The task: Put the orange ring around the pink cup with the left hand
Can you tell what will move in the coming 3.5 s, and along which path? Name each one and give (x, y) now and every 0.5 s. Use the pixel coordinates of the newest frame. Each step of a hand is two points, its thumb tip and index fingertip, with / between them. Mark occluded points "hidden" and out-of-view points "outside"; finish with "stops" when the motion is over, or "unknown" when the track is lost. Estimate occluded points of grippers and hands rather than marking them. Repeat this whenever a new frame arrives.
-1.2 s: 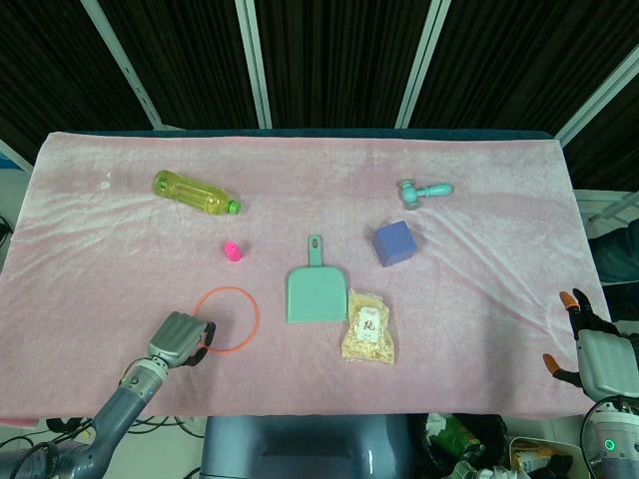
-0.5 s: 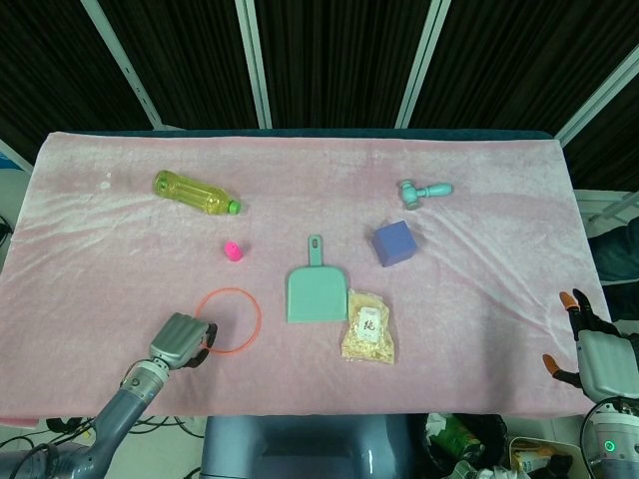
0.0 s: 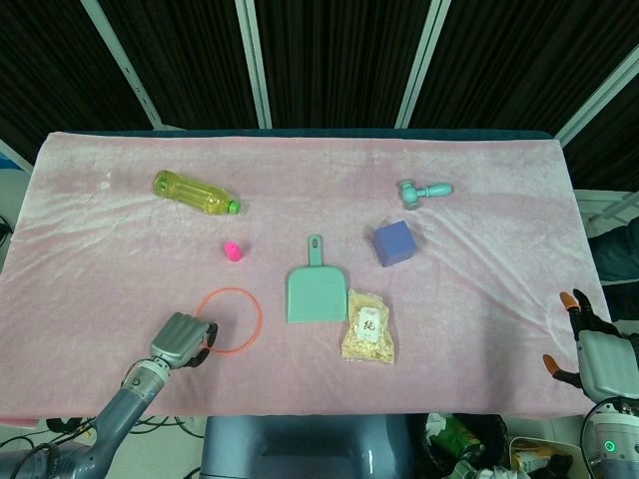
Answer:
orange ring: (229, 320) (229, 310) (234, 277) (236, 249) (238, 251) (239, 256) stops
left robot hand: (206, 345)/(208, 343) (208, 337)/(209, 334) (213, 307)/(214, 304) (219, 276)/(220, 274) (226, 286)/(231, 272) (225, 298)/(231, 273) (180, 311)/(185, 274) (127, 332)/(129, 278)

